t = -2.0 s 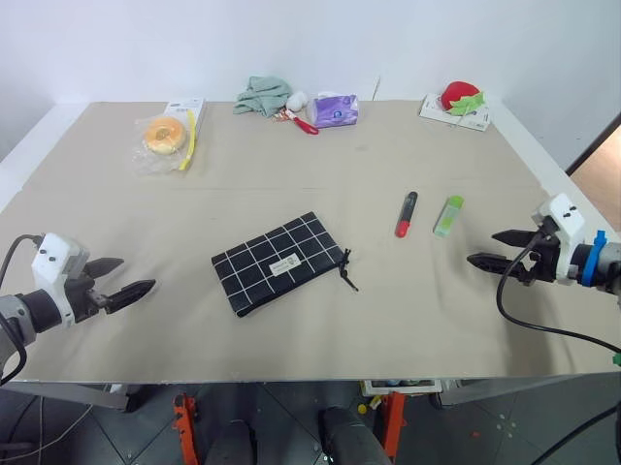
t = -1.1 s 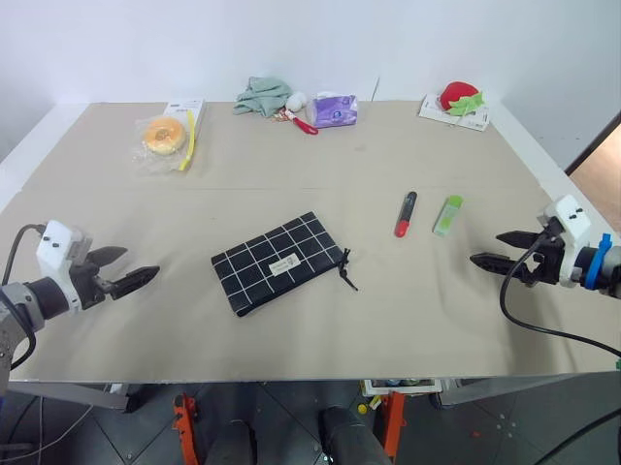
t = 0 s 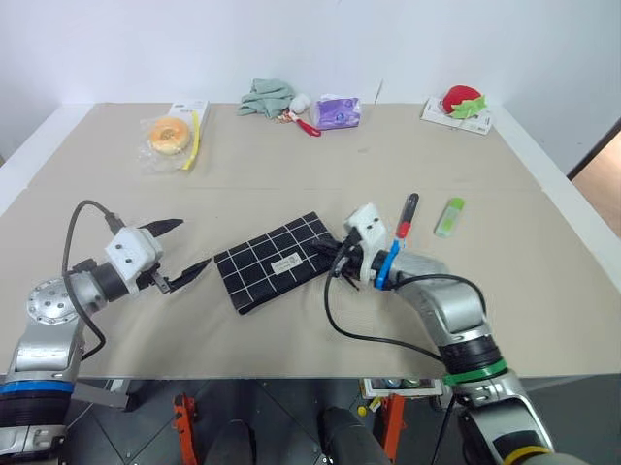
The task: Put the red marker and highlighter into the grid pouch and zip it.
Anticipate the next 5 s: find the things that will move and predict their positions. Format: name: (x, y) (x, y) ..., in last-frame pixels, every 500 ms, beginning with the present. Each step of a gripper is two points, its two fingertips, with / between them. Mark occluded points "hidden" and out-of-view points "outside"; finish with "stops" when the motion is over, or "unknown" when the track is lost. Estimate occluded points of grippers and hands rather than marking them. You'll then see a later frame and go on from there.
black grid zipper pouch: (280, 262) (286, 260) (287, 261) (288, 261) (288, 254) (287, 249) (289, 248) (291, 248) (294, 247) (295, 250) (300, 253)
red and black marker: (408, 216) (409, 217) (409, 218) (410, 219) (411, 219) (412, 220) (414, 220) (418, 221) stops
green highlighter: (449, 217) (451, 219) (451, 221) (452, 221) (453, 221) (454, 222) (457, 222) (460, 223) stops
left gripper: (183, 221)/(212, 259) (229, 304)/(228, 262) (260, 291)/(260, 257) (273, 282)/(276, 259) (276, 272)/(278, 265) (278, 269)/(279, 264) (280, 268)/(281, 263) (282, 267)/(283, 262) (285, 264)/(286, 259) (291, 267)/(292, 263) (290, 270)/(291, 265)
right gripper: (310, 244)/(314, 241) (318, 250)/(321, 246) (318, 251)/(321, 247) (319, 252)/(322, 248) (340, 244)/(353, 238) (365, 234)/(392, 226) (332, 265)/(359, 248) (344, 255)/(348, 252) (328, 275)/(331, 271) (331, 272)/(334, 268) (348, 275)/(351, 271)

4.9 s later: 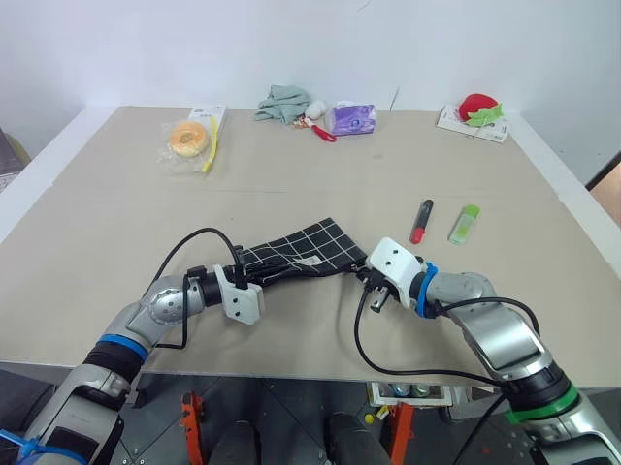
right gripper: (353, 272)/(356, 268) (329, 286)/(332, 282) (327, 278)/(330, 274) (326, 277)/(329, 273) (325, 277)/(328, 273) (335, 271)/(341, 265) (338, 265)/(357, 251) (333, 261)/(362, 240) (326, 265)/(345, 249) (328, 268)/(337, 260) (321, 278)/(324, 274)

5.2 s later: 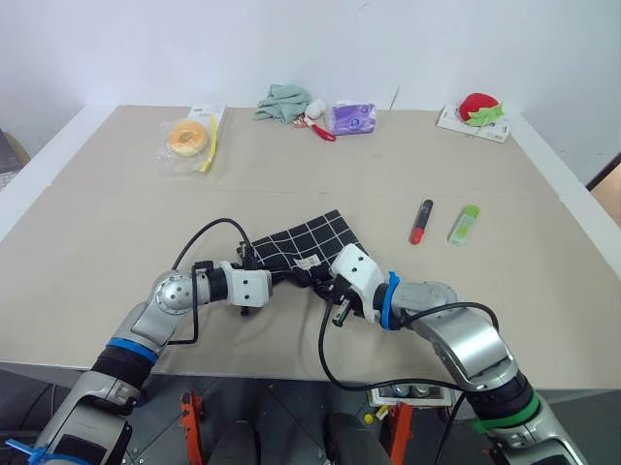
black grid zipper pouch: (303, 250) (302, 245) (305, 238) (311, 235) (318, 232) (328, 231) (333, 235) (332, 234) (336, 236) (342, 236) (343, 235)
red and black marker: (421, 222) (421, 222) hidden hidden (420, 161) (409, 190) (415, 229) (427, 226) (404, 231) (377, 232) (367, 234)
left gripper: (292, 274)/(293, 271) (291, 270)/(292, 267) (294, 258)/(296, 255) (296, 251)/(298, 248) (299, 242)/(301, 240) (307, 234)/(309, 232) (310, 233)/(311, 232) (310, 233)/(311, 232) (312, 233)/(314, 232) (319, 229)/(321, 230) (320, 225)/(323, 227)
right gripper: (312, 285)/(315, 281) (323, 269)/(333, 264) (382, 214)/(419, 212) (400, 200)/(425, 197) (416, 186)/(432, 179) (420, 206)/(429, 193) (428, 238)/(431, 224) (442, 236)/(446, 221) (417, 241)/(420, 225) (386, 242)/(388, 225) (390, 235)/(400, 221)

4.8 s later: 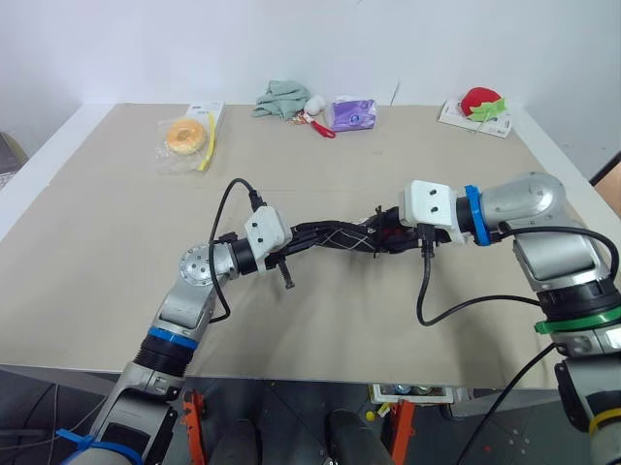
green highlighter: hidden hidden (464, 221) hidden (458, 208) (421, 176) (407, 208) (376, 220) (364, 221) hidden hidden
left gripper: (323, 225)/(326, 227) (315, 225)/(318, 229) (310, 225)/(312, 230) (310, 225)/(312, 230) (310, 225)/(312, 230) (310, 225)/(313, 230) (313, 226)/(316, 230) (318, 226)/(321, 230) (321, 226)/(324, 230) stops
right gripper: (373, 243)/(374, 225) (416, 222)/(439, 215) (444, 212)/(479, 213) (437, 220)/(470, 222) (440, 223)/(464, 224) (429, 198)/(445, 182) (428, 222)/(432, 201) (392, 227)/(391, 205) (378, 232)/(376, 190) (351, 240)/(353, 191) (351, 227)/(353, 211)

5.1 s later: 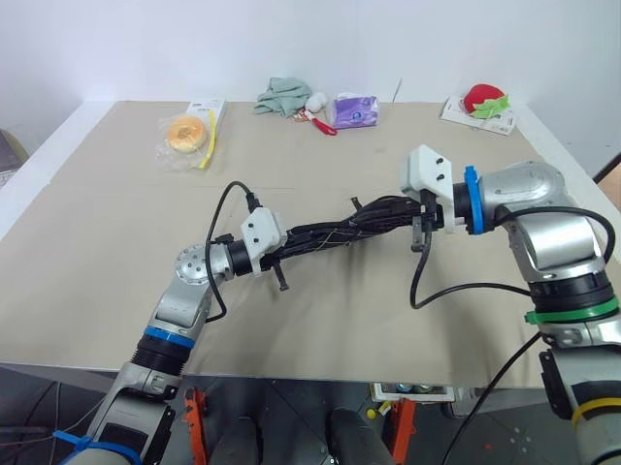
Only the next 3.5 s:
black grid zipper pouch: (346, 230) (346, 230) (346, 230) (346, 229) (345, 229) (340, 237) (335, 258) (335, 259)
left gripper: (323, 227)/(326, 231) (323, 227)/(326, 231) (323, 227)/(326, 231) (323, 226)/(326, 230) (323, 225)/(326, 229) (322, 228)/(326, 244) (318, 235)/(325, 281) (192, 216)/(221, 237)
right gripper: (353, 223)/(354, 215) (348, 200)/(359, 178) (346, 210)/(360, 193) (353, 201)/(357, 197) (386, 184)/(390, 180) (435, 170)/(445, 162) (435, 172)/(463, 156) (446, 233)/(476, 212)

